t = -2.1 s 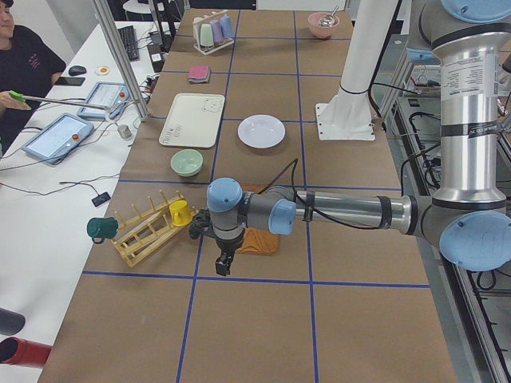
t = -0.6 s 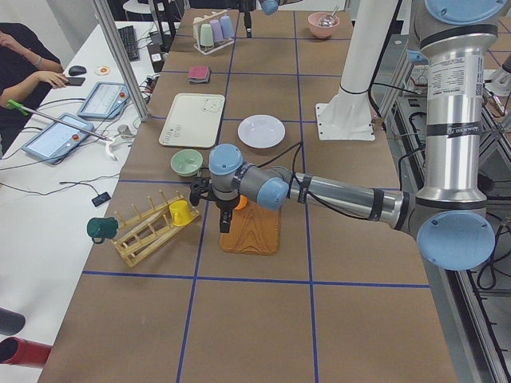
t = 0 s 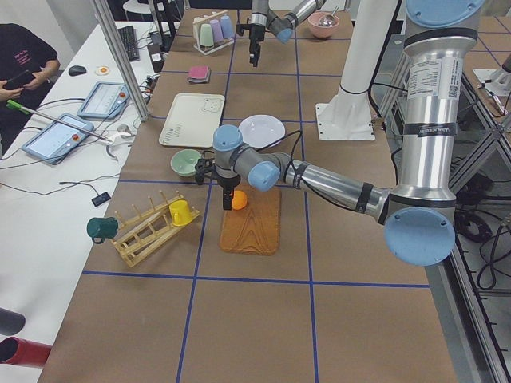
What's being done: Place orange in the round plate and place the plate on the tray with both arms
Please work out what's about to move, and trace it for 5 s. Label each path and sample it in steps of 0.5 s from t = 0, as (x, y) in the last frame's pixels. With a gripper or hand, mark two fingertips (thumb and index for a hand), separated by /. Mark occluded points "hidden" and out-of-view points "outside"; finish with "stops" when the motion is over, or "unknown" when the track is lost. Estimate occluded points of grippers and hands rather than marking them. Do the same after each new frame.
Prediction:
orange: (237, 200) (237, 200) (237, 200) (237, 200) (235, 180) (233, 160) (242, 143) (251, 136) (258, 133) stops
hand on the left: (18, 89)/(23, 91) (30, 97)/(35, 100) (36, 102)/(40, 106) stops
robot's left gripper: (228, 209)/(231, 188) (237, 199)/(239, 180) (238, 206)/(239, 187) (236, 210)/(237, 193) (235, 200)/(235, 186) (233, 169)/(232, 155) (242, 149)/(241, 136) (254, 141)/(252, 128) (258, 140)/(257, 127) (259, 138)/(257, 123) (258, 136)/(256, 120)
robot's right gripper: (252, 62)/(255, 65) (255, 67)/(259, 71) (256, 69)/(261, 74) (260, 72)/(263, 76) (263, 75)/(266, 82) (265, 84)/(269, 91) (264, 94)/(267, 99) (260, 99)/(263, 104) (257, 103)/(261, 108) (258, 107)/(262, 111) (261, 111)/(264, 115)

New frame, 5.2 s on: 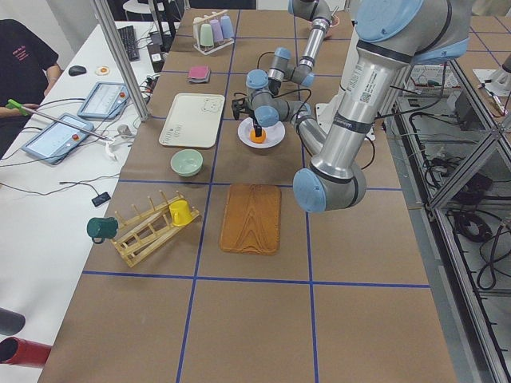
orange: (258, 136) (256, 137) (255, 139) (247, 137) (226, 128) (205, 118) (190, 113) stops
round white plate: (261, 131) (260, 133) (259, 136) (252, 134) (232, 125) (212, 115) (199, 110) (198, 114) stops
robot's left gripper: (258, 136)/(256, 121) (256, 137)/(254, 121) (253, 135)/(251, 119) (247, 137)/(247, 119) (239, 150)/(241, 132) (232, 161)/(236, 143) (230, 163)/(235, 145) (230, 163)/(235, 145) (229, 162)/(234, 144) (228, 165)/(233, 147) (225, 205)/(235, 186)
robot's right gripper: (262, 113)/(265, 117) (263, 116)/(266, 119) (264, 116)/(264, 116) (263, 114)/(263, 114) (254, 103)/(255, 104) (228, 93)/(229, 94) (209, 95)/(210, 95) (209, 100)/(210, 101) (212, 100)/(217, 102) (232, 83)/(235, 78) (235, 51)/(232, 42)

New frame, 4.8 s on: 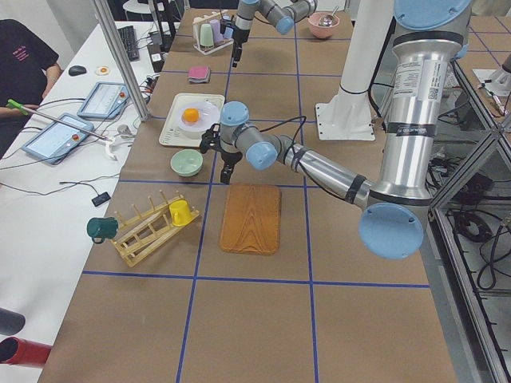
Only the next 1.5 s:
robot's left gripper: (227, 182)/(234, 164) (224, 235)/(235, 214) (223, 265)/(235, 242) (224, 274)/(234, 250)
robot's right gripper: (235, 66)/(234, 58) (235, 37)/(235, 29) (249, 26)/(249, 18) (257, 17)/(256, 9)

